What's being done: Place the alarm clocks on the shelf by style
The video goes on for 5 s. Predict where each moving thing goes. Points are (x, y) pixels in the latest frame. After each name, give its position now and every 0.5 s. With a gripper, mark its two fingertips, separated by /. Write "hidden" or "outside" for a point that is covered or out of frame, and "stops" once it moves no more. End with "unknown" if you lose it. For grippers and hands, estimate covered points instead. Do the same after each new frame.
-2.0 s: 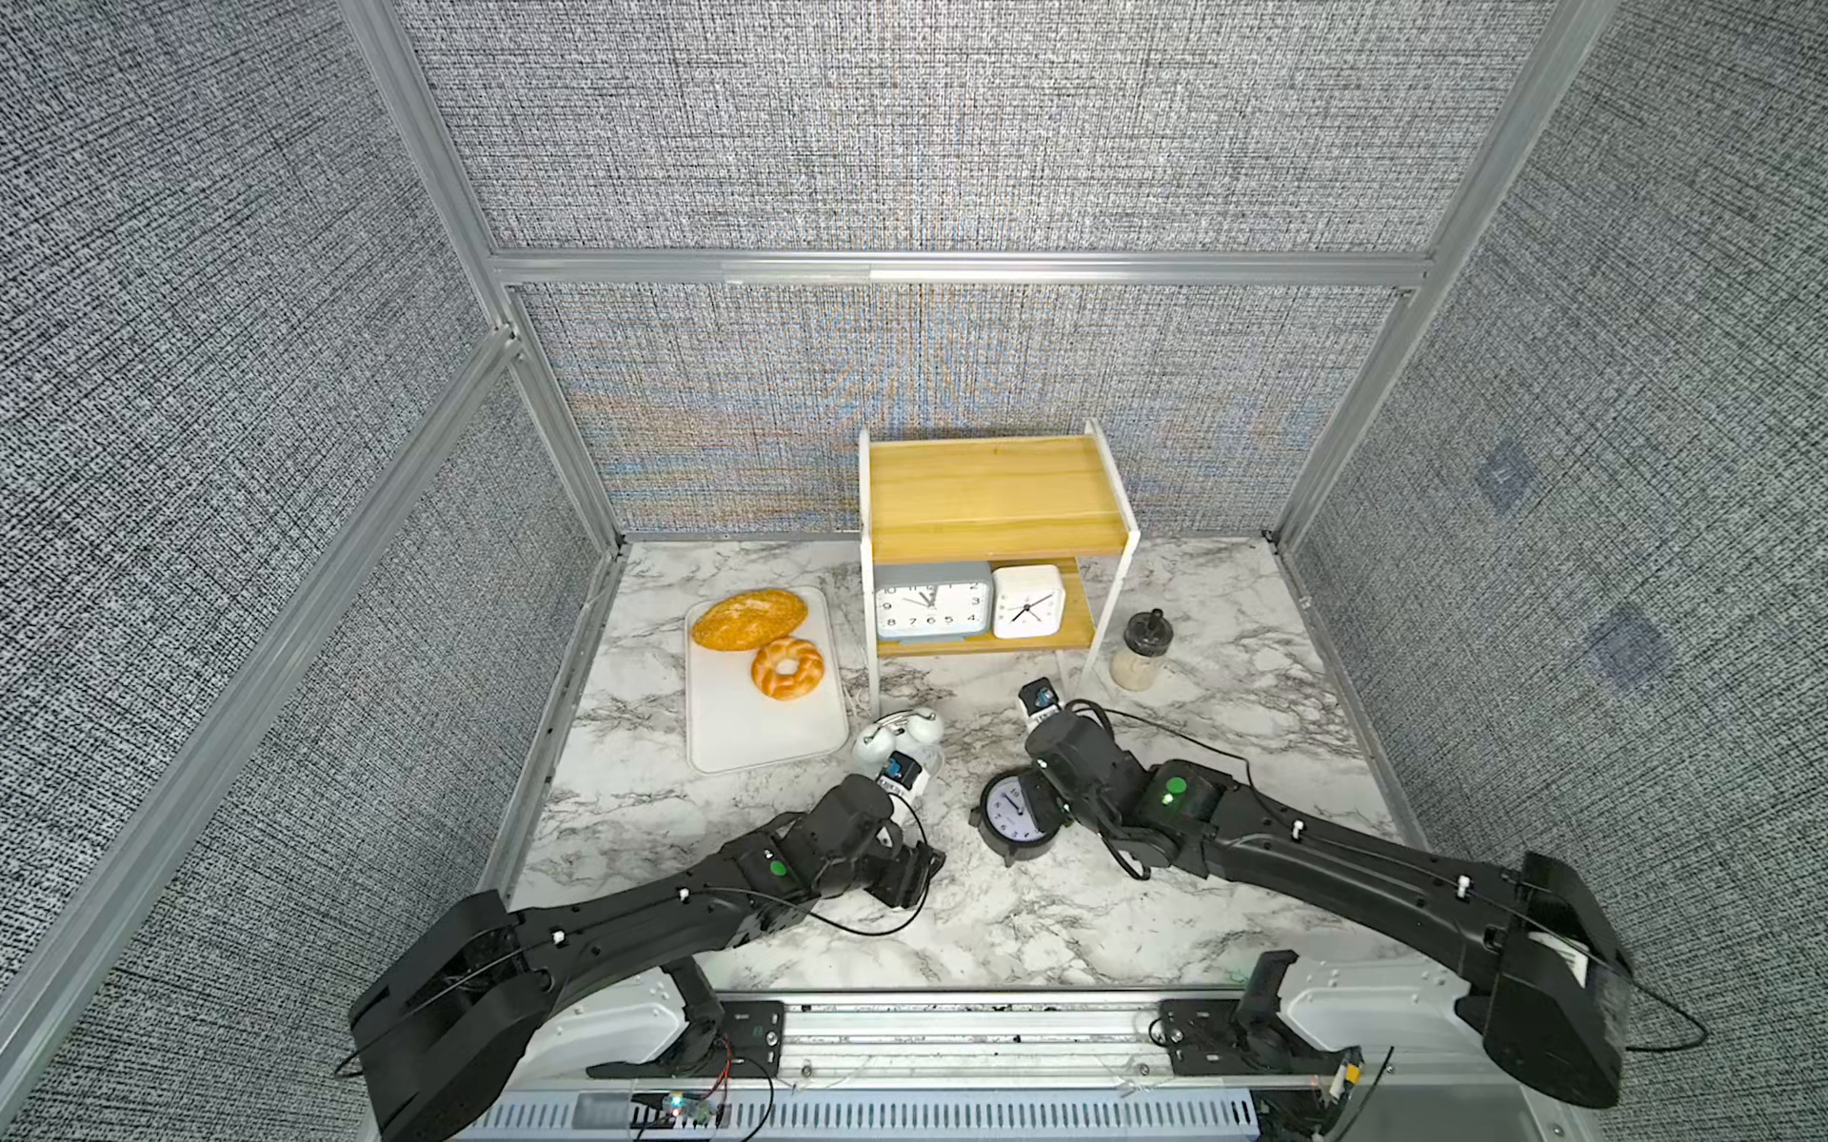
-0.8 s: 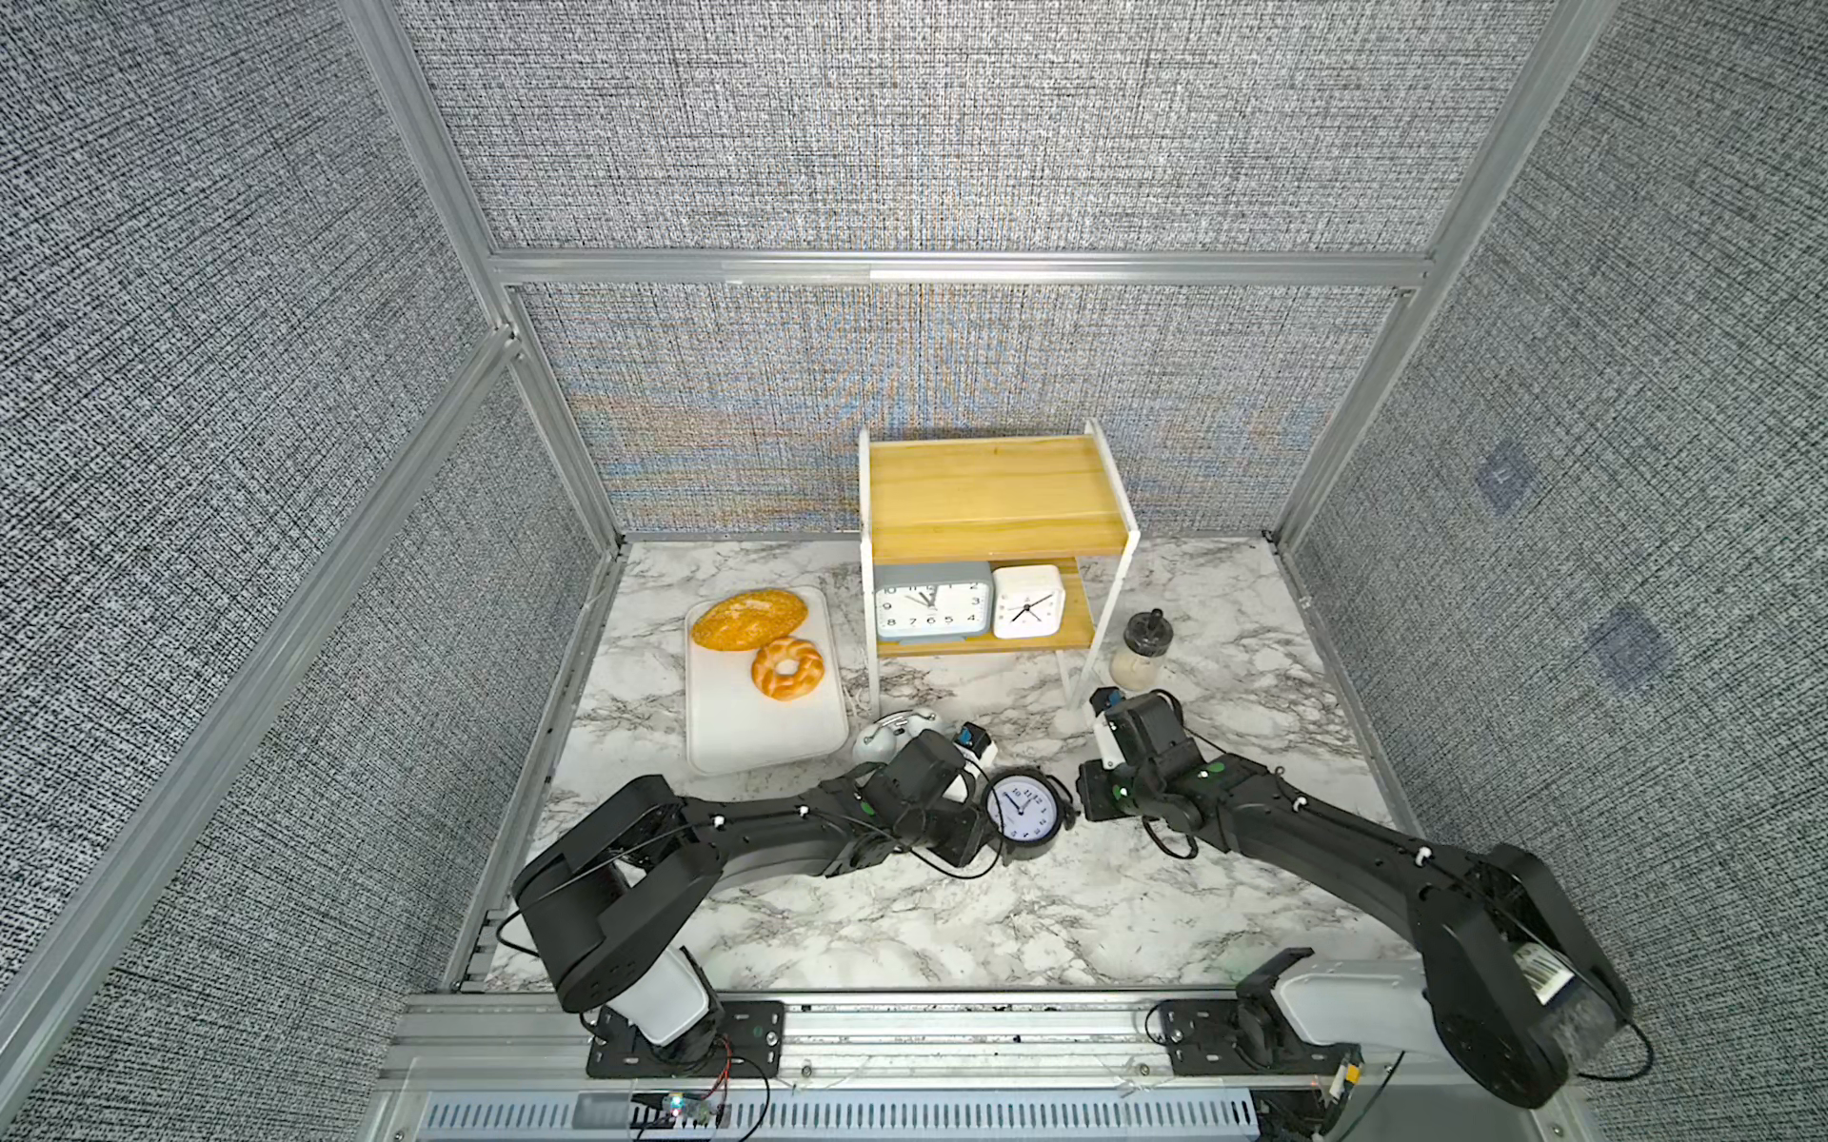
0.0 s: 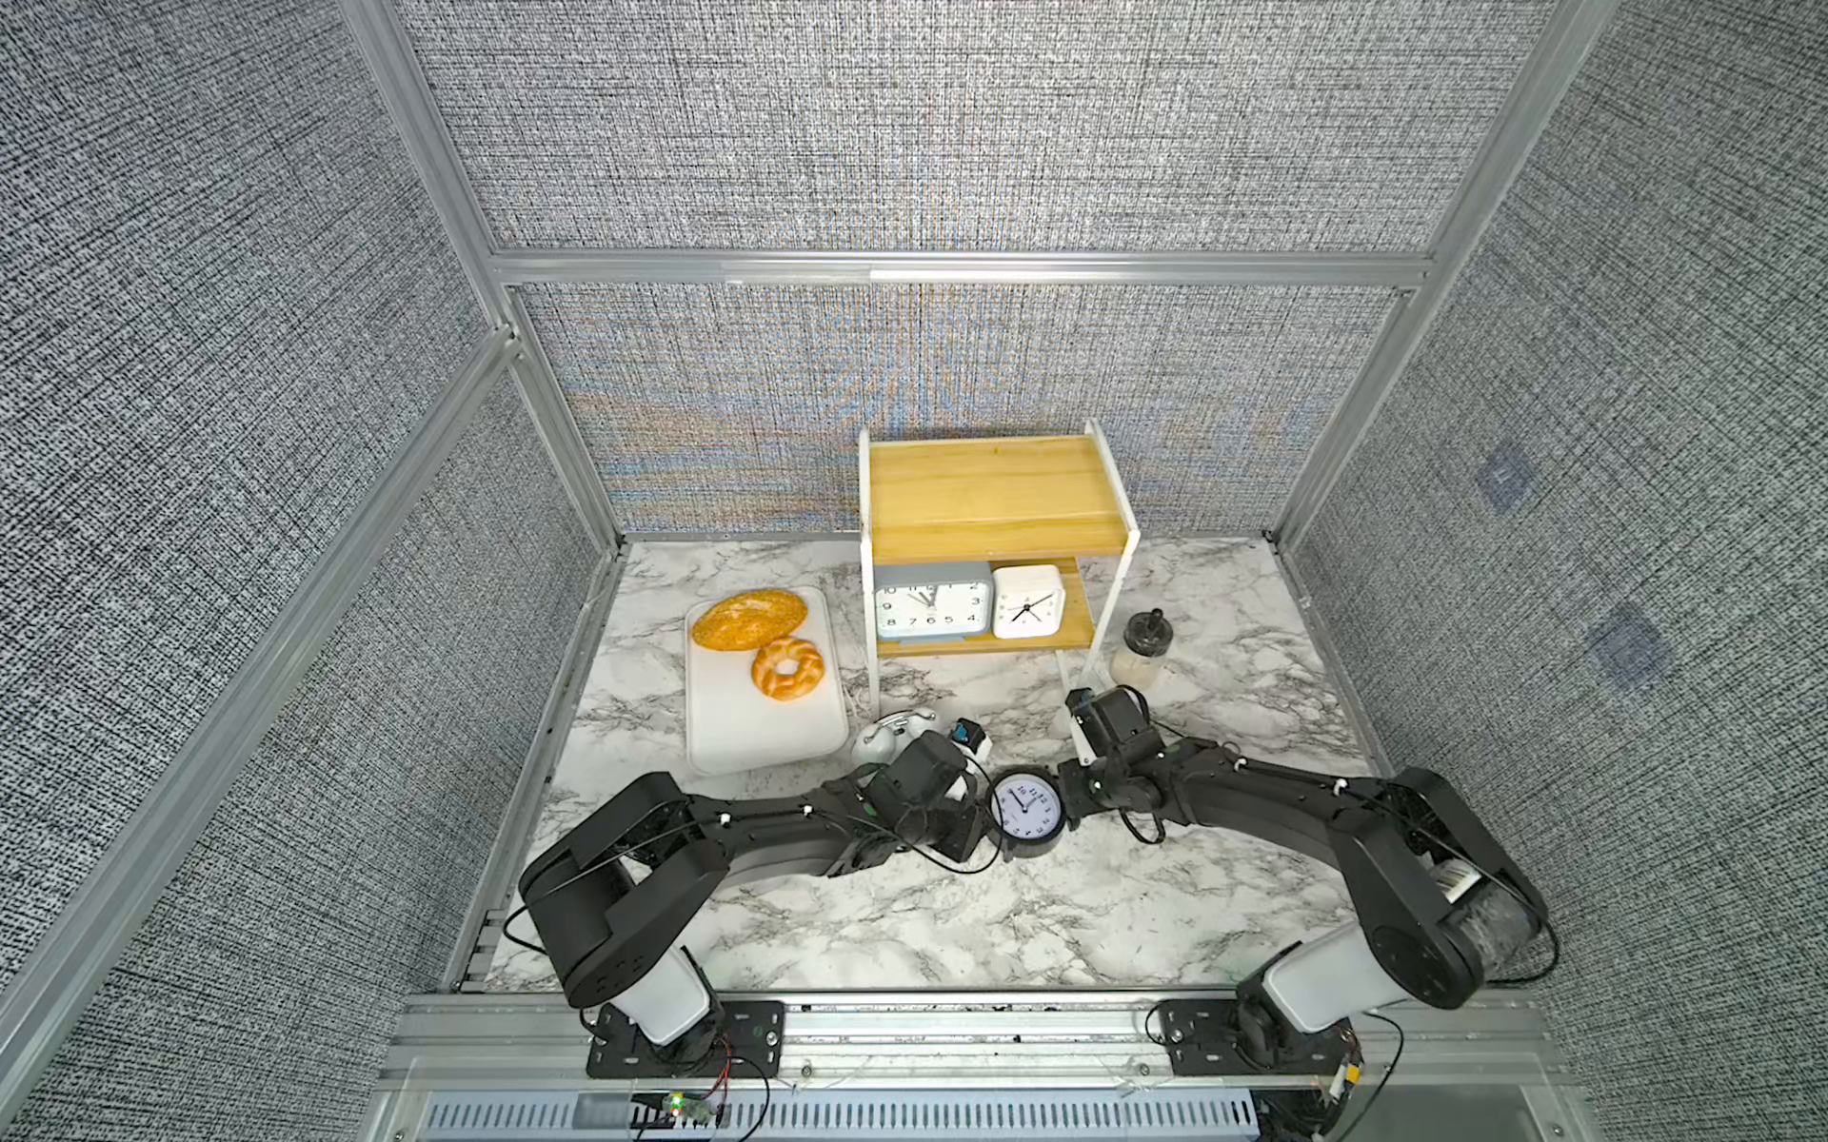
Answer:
black twin-bell alarm clock: (1028, 808) (1013, 790) (1010, 779) (1010, 773) (1011, 778) (1009, 789) (1004, 799) (999, 806) (998, 806) (995, 796) (977, 772)
robot's left gripper: (966, 811)/(990, 824) (953, 816)/(978, 828) (946, 805)/(973, 819) (928, 803)/(964, 823) (910, 775)/(957, 816) (936, 737)/(965, 784) (964, 735)/(975, 781) (983, 755)/(986, 806) (988, 774)/(988, 795) (987, 764)/(986, 791) (956, 743)/(962, 777)
robot's right gripper: (1066, 787)/(1079, 785) (1060, 776)/(1062, 776) (1073, 747)/(1075, 746) (1063, 737)/(1066, 735) (1060, 733)/(1063, 731) (1045, 738)/(1047, 735) (1043, 739)/(1046, 737) (1033, 741)/(1035, 738) (1035, 741)/(1037, 738) (1037, 734)/(1055, 716) (1047, 684)/(1074, 640)

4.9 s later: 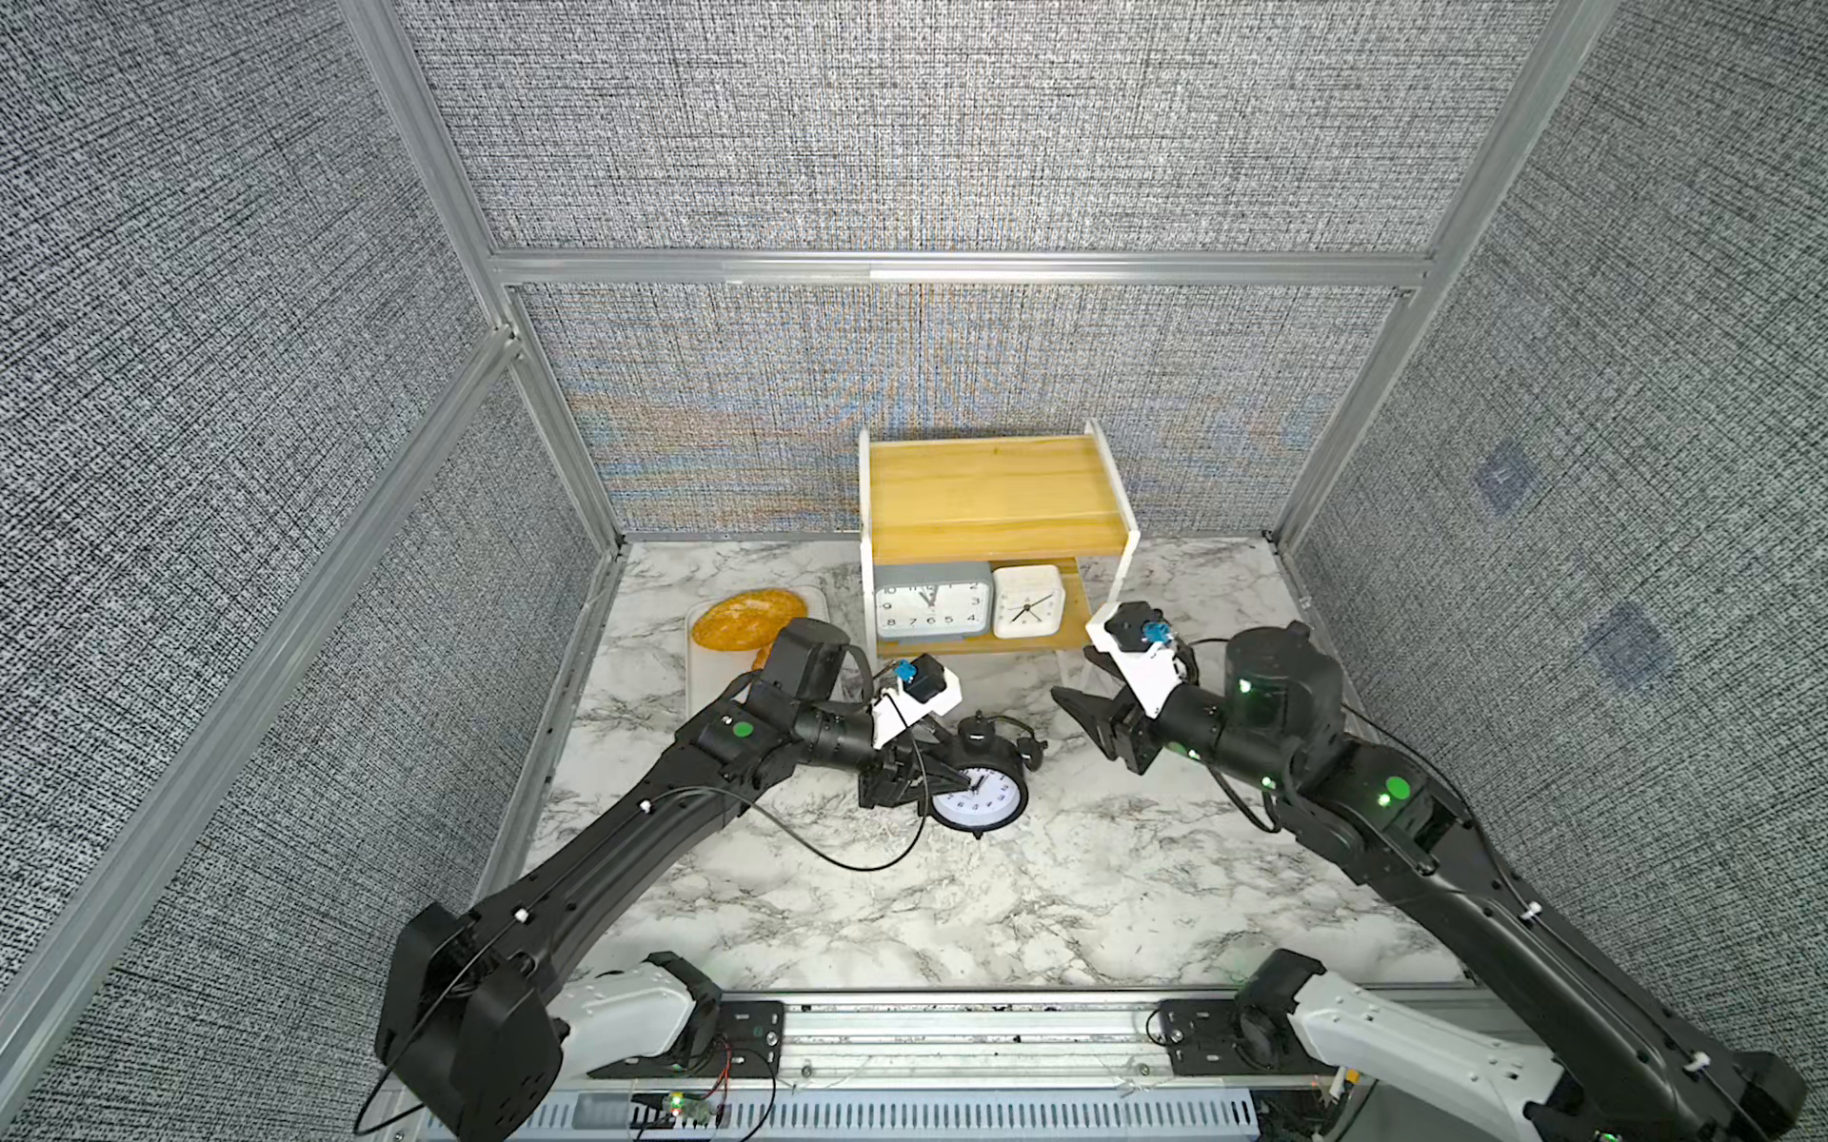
black twin-bell alarm clock: (983, 779) (974, 759) (974, 745) (974, 748) (974, 748) (974, 748) (974, 746) (977, 734) (990, 701) (1016, 588) (1046, 479)
robot's left gripper: (962, 750)/(967, 783) (943, 733)/(951, 771) (947, 718)/(956, 757) (950, 721)/(958, 761) (949, 723)/(957, 761) (947, 722)/(957, 760) (950, 719)/(958, 757) (946, 700)/(962, 755) (933, 684)/(958, 750) (901, 679)/(937, 747) (886, 685)/(926, 753)
robot's right gripper: (1053, 692)/(1084, 654) (1030, 705)/(1042, 655) (1019, 735)/(1020, 691) (1014, 728)/(1013, 705) (1012, 736)/(1012, 707) (1010, 733)/(1009, 706) (1015, 721)/(1015, 701) (1018, 712)/(1020, 693) (1030, 687)/(1034, 669) (1058, 576)/(1066, 561) (1084, 456)/(1097, 445)

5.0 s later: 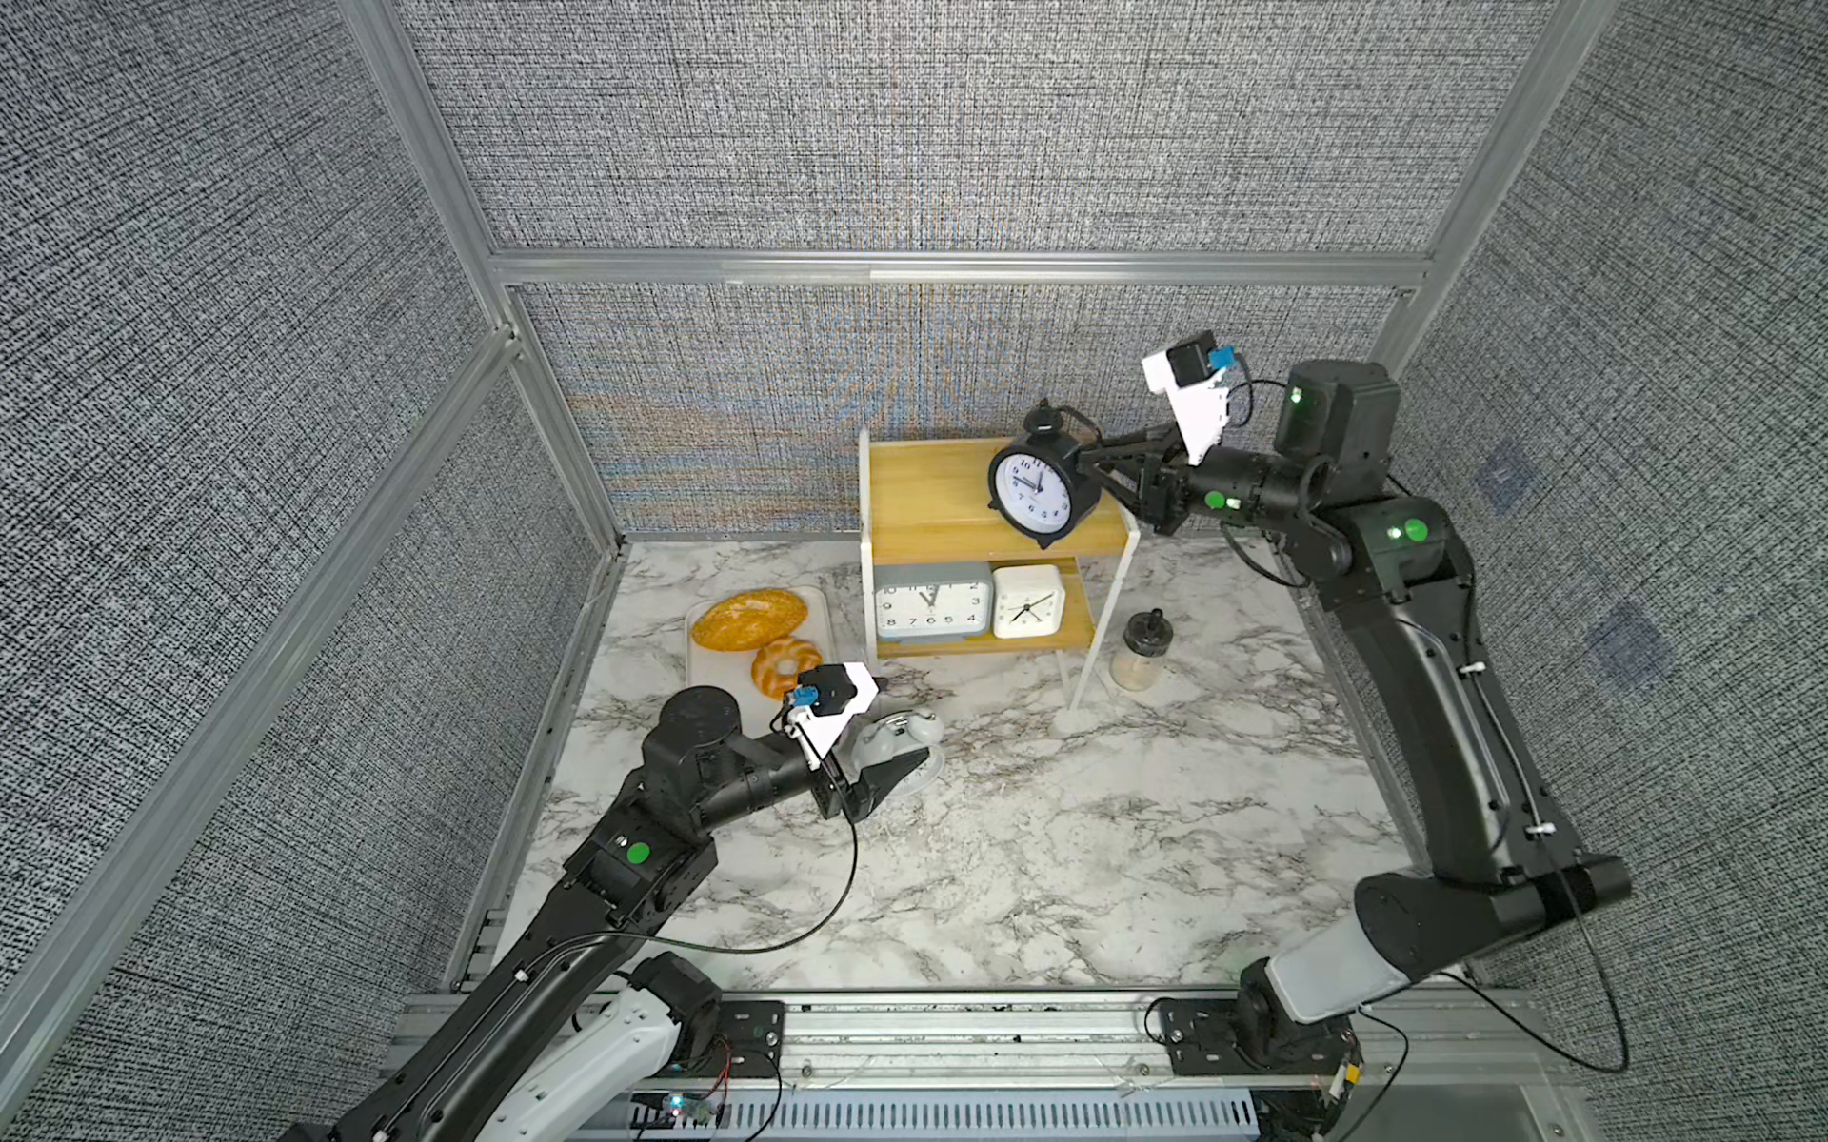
robot's left gripper: (887, 684)/(926, 752) (887, 684)/(926, 752) (888, 684)/(927, 751) (889, 685)/(928, 751) (891, 685)/(929, 751) (890, 689)/(928, 755) (889, 692)/(927, 757) (885, 695)/(924, 761) (863, 681)/(910, 735) (850, 698)/(893, 732) (840, 718)/(892, 749)
robot's right gripper: (1084, 459)/(1097, 449) (1082, 442)/(1097, 433) (1076, 443)/(1096, 433) (1067, 463)/(1108, 440) (1056, 505)/(1102, 477) (1068, 493)/(1121, 468) (1087, 490)/(1145, 468) (1100, 480)/(1161, 463) (1111, 486)/(1173, 467) (1122, 556)/(1183, 529) (1126, 572)/(1186, 547)

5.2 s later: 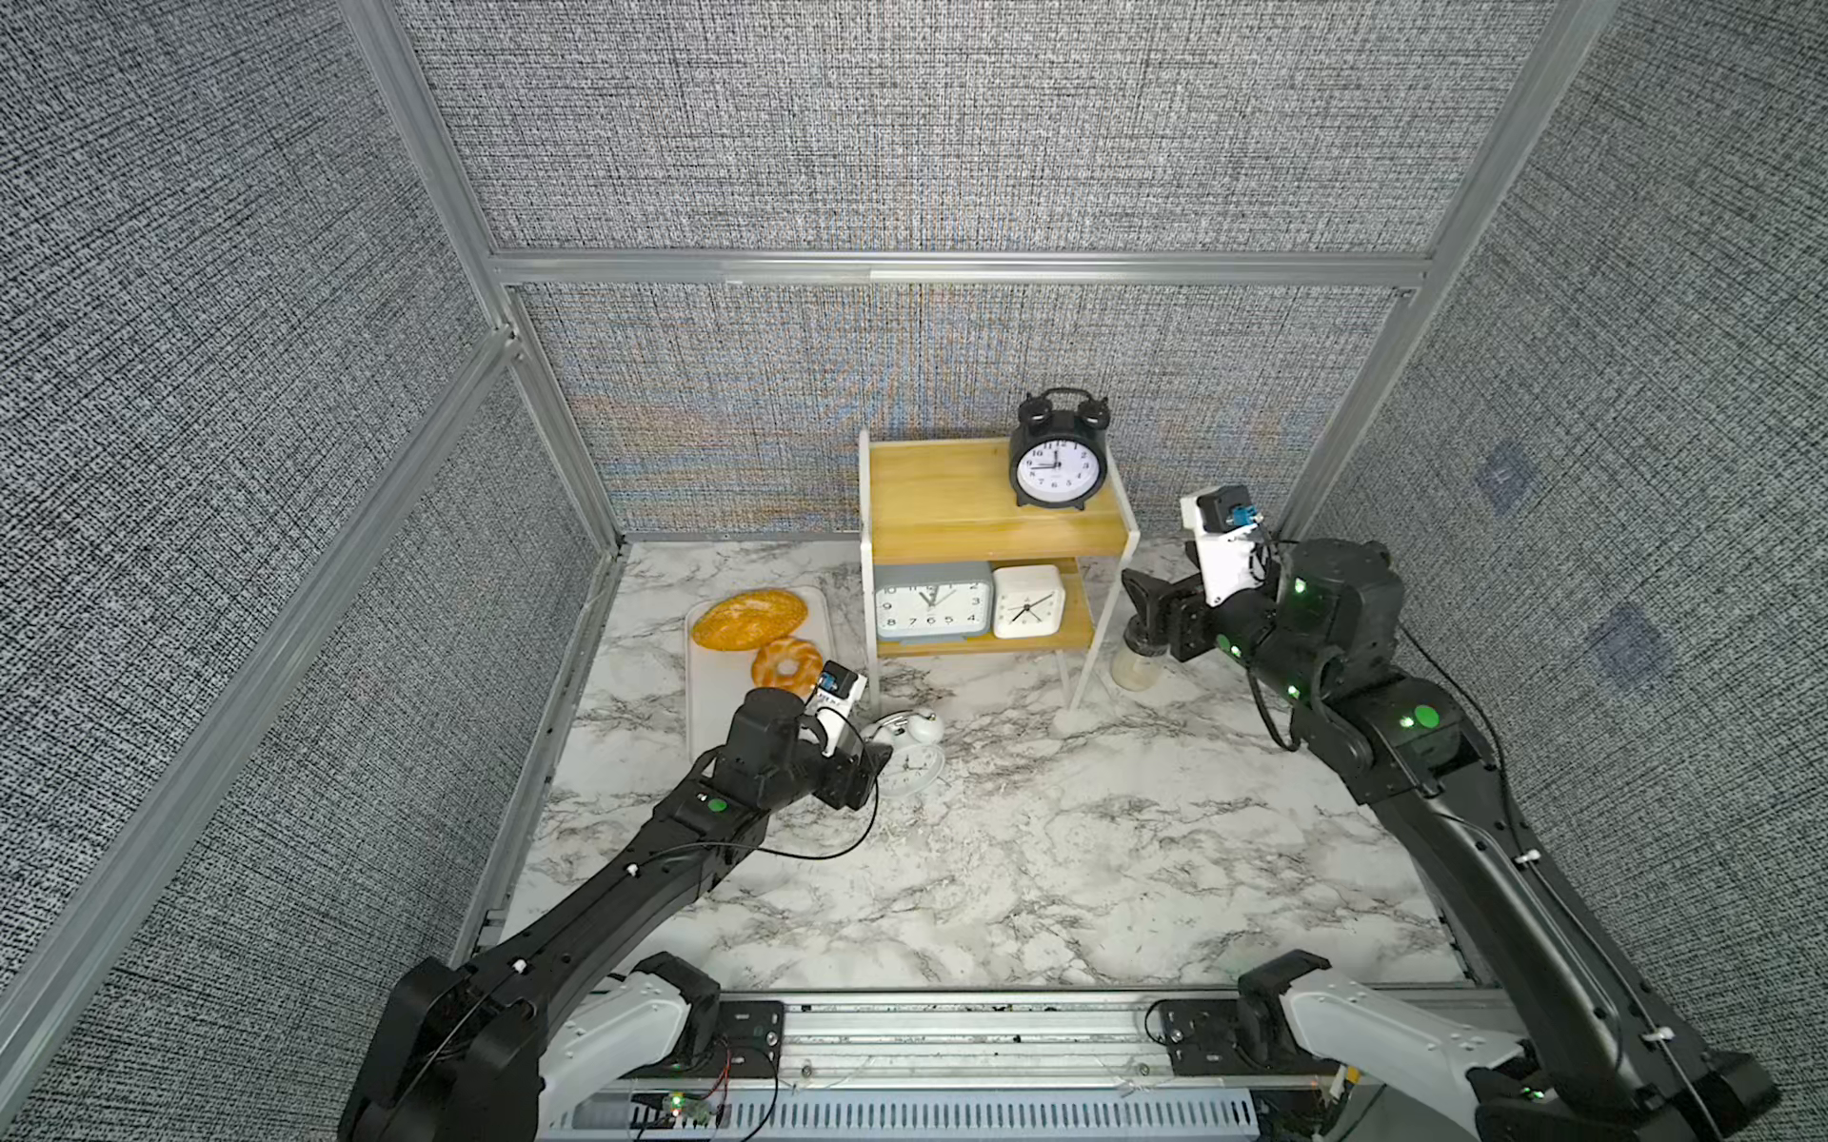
white twin-bell alarm clock: (900, 748) (900, 748) (900, 748) (900, 748) (880, 771) (878, 779) (877, 785) (878, 785) (880, 785) (881, 782) (899, 791)
robot's left gripper: (839, 723)/(890, 753) (845, 726)/(892, 754) (847, 731)/(892, 757) (854, 735)/(887, 755) (858, 732)/(886, 751) (840, 727)/(881, 751) (793, 788)/(835, 792) (791, 821)/(806, 819) (824, 814)/(843, 815) (841, 821)/(852, 823) (869, 838)/(874, 840)
robot's right gripper: (1126, 573)/(1187, 548) (1124, 575)/(1185, 550) (1124, 575)/(1185, 550) (1123, 576)/(1184, 550) (1127, 580)/(1189, 555) (1122, 625)/(1179, 596) (1070, 745)/(1108, 711) (1057, 767)/(1094, 733) stops

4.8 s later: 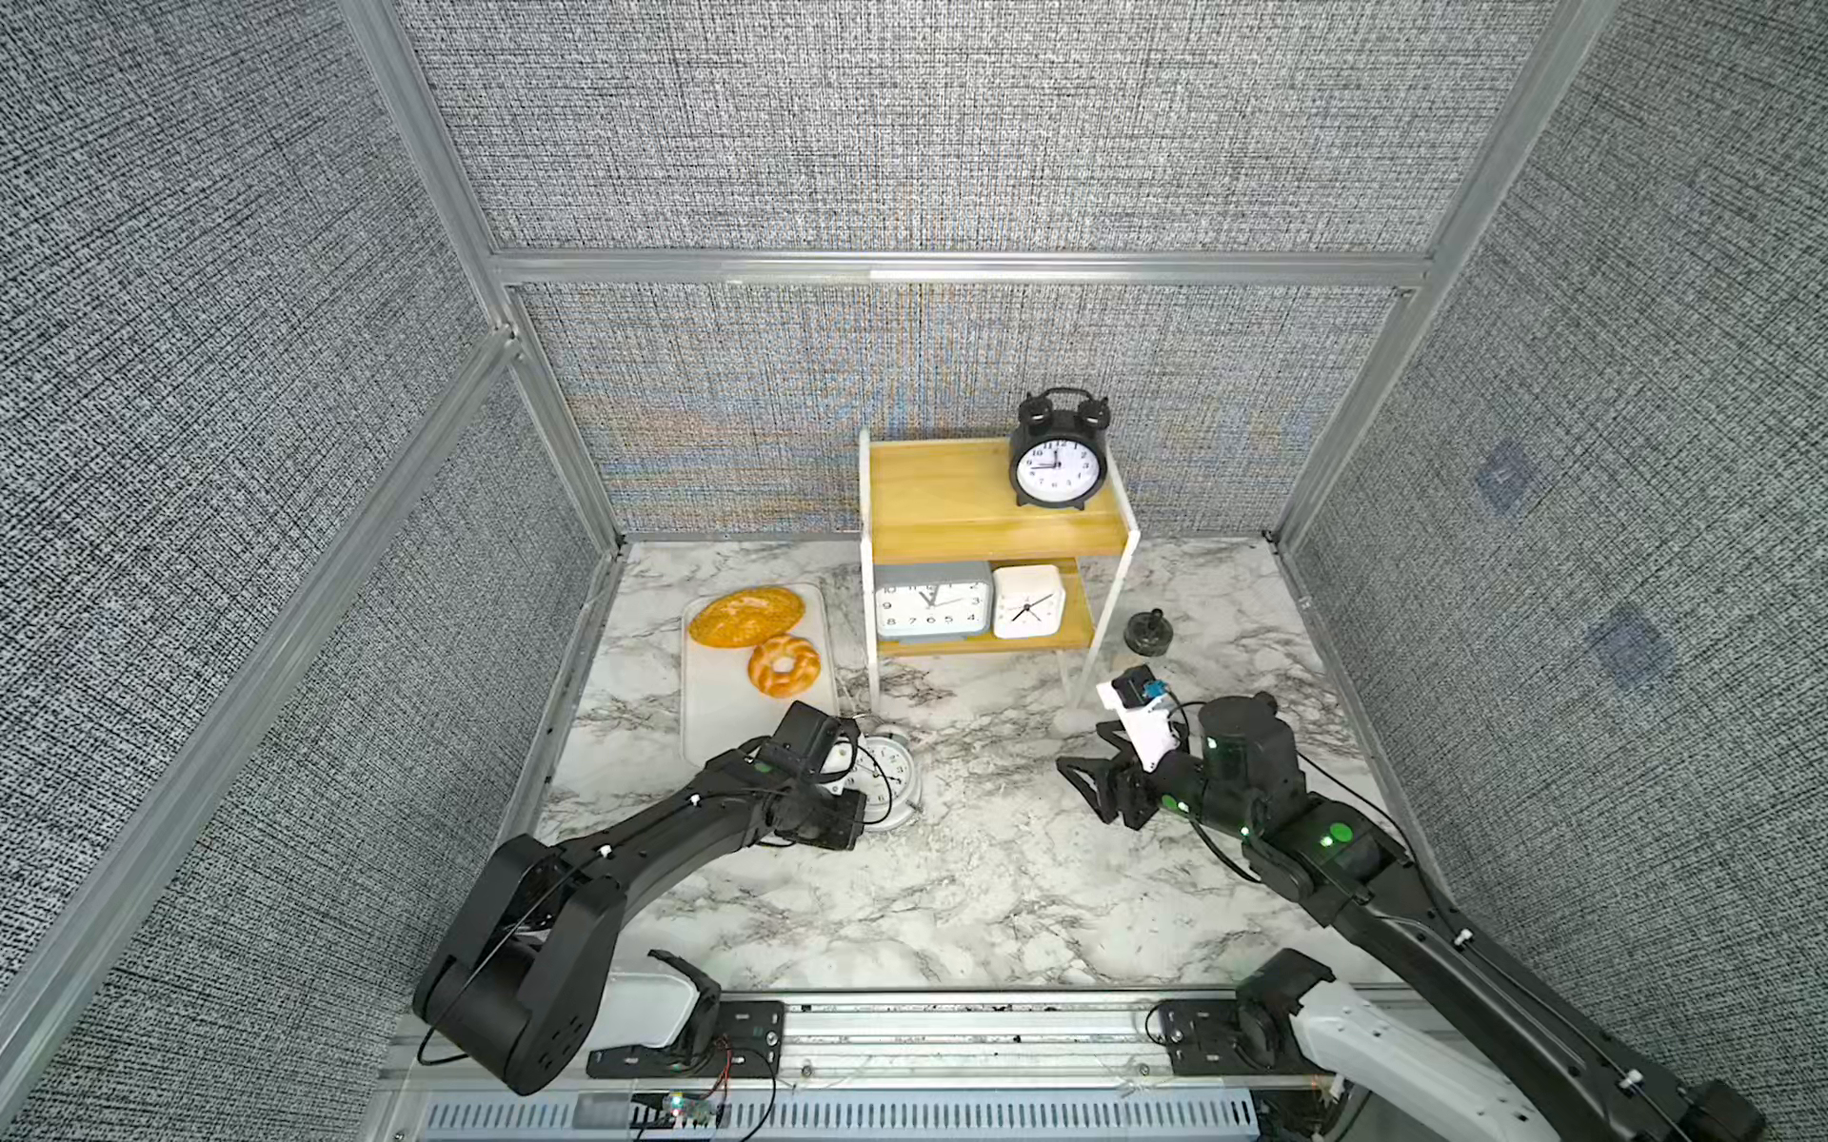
white twin-bell alarm clock: (880, 779) (928, 808) (945, 811) (955, 822) (948, 822) (944, 824) (944, 830) (969, 814) (1008, 782) (1002, 814) (1000, 819)
robot's left gripper: (856, 830)/(862, 831) (896, 844)/(901, 847) (905, 843)/(910, 848) (908, 858)/(914, 863) (860, 839)/(883, 851) (837, 824)/(869, 837) (827, 814)/(860, 826) (825, 798)/(884, 819) (891, 753)/(943, 792) (937, 752)/(960, 815) (954, 773)/(966, 830)
robot's right gripper: (1058, 763)/(1097, 731) (1044, 777)/(1079, 744) (1033, 786)/(1057, 766) (1022, 791)/(1047, 779) (999, 777)/(1024, 766) (987, 776)/(1010, 766) (983, 782)/(996, 777) (997, 763)/(1001, 761) (1021, 755)/(1024, 750) (1005, 791)/(1005, 786) (994, 799)/(995, 794)

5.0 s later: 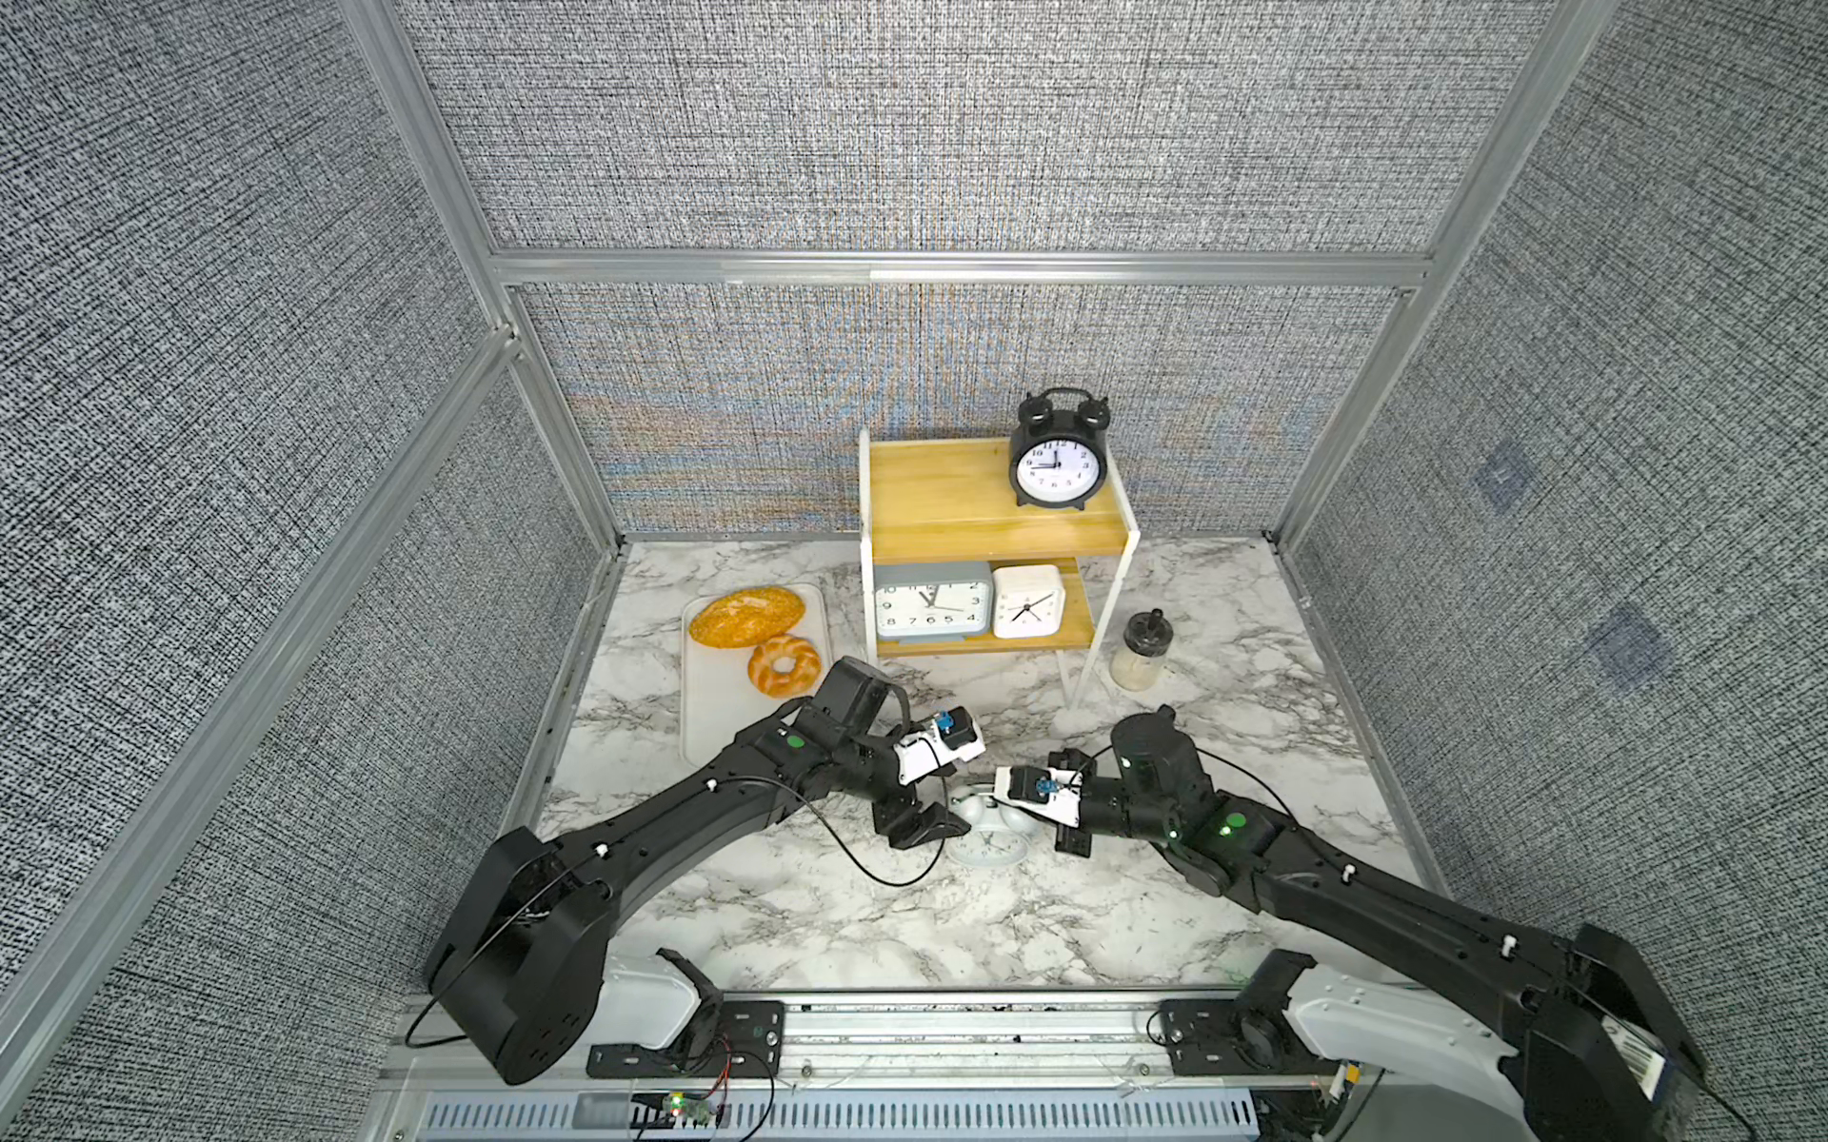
white twin-bell alarm clock: (1000, 819) (1000, 819) (1000, 819) (1000, 817) (994, 811) (985, 782) (971, 665) (940, 517) (941, 475) stops
robot's left gripper: (954, 773)/(966, 830) (960, 787)/(971, 835) (962, 792)/(973, 833) (961, 793)/(972, 833) (954, 795)/(965, 837) (954, 755)/(968, 800) (921, 639)/(952, 683) (884, 499)/(926, 534) (883, 446)/(925, 477) (893, 440)/(931, 467) (898, 439)/(935, 463)
robot's right gripper: (994, 799)/(995, 794) (995, 800)/(996, 794) (995, 798)/(996, 793) (996, 797)/(997, 791) (1001, 799)/(1009, 766) (1065, 718)/(1094, 685) (1104, 682)/(1139, 663) (1106, 688)/(1142, 672) (1103, 699)/(1138, 684) (1100, 708)/(1133, 693) (1098, 712)/(1132, 698)

